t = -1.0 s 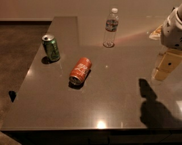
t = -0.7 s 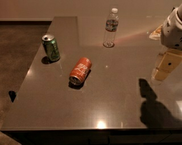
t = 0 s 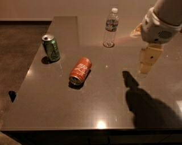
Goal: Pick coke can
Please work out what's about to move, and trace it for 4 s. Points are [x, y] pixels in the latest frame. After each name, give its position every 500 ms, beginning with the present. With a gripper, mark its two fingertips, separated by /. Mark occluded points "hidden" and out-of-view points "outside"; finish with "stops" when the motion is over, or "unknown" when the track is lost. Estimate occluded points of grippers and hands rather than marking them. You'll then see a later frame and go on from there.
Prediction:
red coke can: [80, 71] [80, 71] [80, 71] [80, 71] [80, 71] [80, 71] [80, 70] [79, 63] [78, 48]
robot gripper: [131, 36]/[142, 76] [105, 36]/[123, 71] [84, 40]/[107, 71] [78, 46]/[105, 75] [72, 53]/[102, 78] [69, 62]/[98, 80] [72, 65]/[91, 78] [73, 58]/[88, 70] [72, 41]/[86, 53]

